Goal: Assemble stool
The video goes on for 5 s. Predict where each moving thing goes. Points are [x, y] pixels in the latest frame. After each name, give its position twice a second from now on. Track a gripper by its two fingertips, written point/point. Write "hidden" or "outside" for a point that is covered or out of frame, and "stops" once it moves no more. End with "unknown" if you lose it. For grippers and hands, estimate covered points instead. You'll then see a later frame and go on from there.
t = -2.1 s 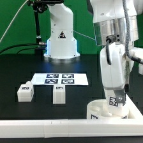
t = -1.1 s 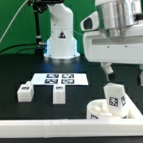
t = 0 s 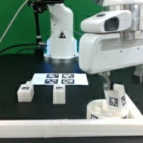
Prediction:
white stool leg with tags: [116, 102] [116, 102] [116, 101] [116, 101] [118, 102] [121, 102] [124, 103] [124, 104] [123, 103] stops
gripper: [111, 90]/[133, 84] [115, 97]/[128, 89] [115, 97]/[125, 91] [114, 95]/[125, 93] [113, 95]/[129, 96] [115, 94]/[129, 97] [118, 93]/[127, 98] [125, 94]/[122, 98] [127, 89]/[128, 98] [124, 83]/outside [117, 86]/outside

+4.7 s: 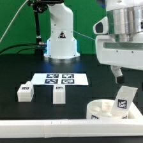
round white stool seat: [107, 113] [107, 113] [107, 113] [107, 113] [107, 113] [108, 112] [108, 111] [108, 110] [108, 111] [109, 113] [109, 113]
white stool leg with tags: [123, 103] [123, 103] [123, 103] [123, 103] [123, 103] [117, 104] [111, 105] [99, 104] [94, 102] [92, 99] [92, 99]
gripper: [123, 84]/outside [116, 89]/outside [114, 91]/[142, 88] [119, 98]/[133, 92] [118, 97]/[127, 94] [114, 98]/[127, 96] [105, 98]/[121, 99] [94, 97]/[108, 98] [94, 93]/[101, 96] [95, 92]/[96, 95] [93, 83]/[96, 88]

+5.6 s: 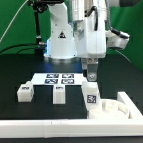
gripper: [87, 77]/[91, 80] [58, 75]/[68, 75] [48, 76]/[68, 76] [44, 76]/[69, 76] [43, 78]/[69, 78] [46, 84]/[71, 83] [48, 80]/[71, 80] [43, 76]/[65, 78] [36, 79]/[57, 81] [37, 80]/[58, 83] [49, 83]/[71, 86]

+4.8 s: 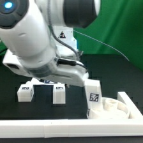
white stool leg with tags: [94, 97] [94, 101] stops
white stool leg with tags: [59, 93] [59, 93] [59, 93] [59, 93] [59, 93] [61, 85] [70, 75] [91, 66] [112, 61] [129, 64] [129, 72]
gripper: [44, 82]/[65, 86] [49, 86]/[70, 90] [48, 90]/[69, 95] [52, 91]/[64, 94] [52, 91]/[63, 94] [52, 91]/[63, 93] [64, 67]/[76, 69] [90, 55]/[103, 57] [104, 53]/[118, 54] [122, 54]/[138, 53] [122, 66]/[137, 65]

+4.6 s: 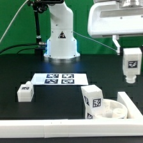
white stool leg with tags: [132, 64] [128, 74] [127, 68] [123, 78] [121, 88] [123, 92] [124, 97] [125, 98] [126, 99] stops
gripper: [125, 54]/[140, 54] [121, 64]/[136, 64] [119, 57]/[135, 57] [114, 63]/[129, 64] [115, 77]/[130, 78] [117, 82]/[133, 83] [117, 86]/[132, 87] [120, 88]/[135, 89] [119, 88]/[134, 89] [112, 88]/[140, 90] [114, 84]/outside

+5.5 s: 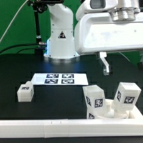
white stool leg with tags: [96, 102] [96, 102] [96, 102] [96, 102] [95, 102] [95, 101] [95, 101] stops
white stool leg with tags: [126, 99] [126, 99] [126, 99] [126, 99] [124, 99] [122, 99] [121, 99] [121, 98] [121, 98] [120, 99] [118, 99]
gripper: [112, 74]/[140, 71] [114, 73]/[140, 71] [117, 84]/outside [117, 91]/outside [123, 91]/[138, 90] [120, 91]/[136, 92] [119, 89]/[132, 92] [124, 90]/[131, 94] [125, 90]/[131, 95] [121, 76]/[142, 78] [114, 78]/outside

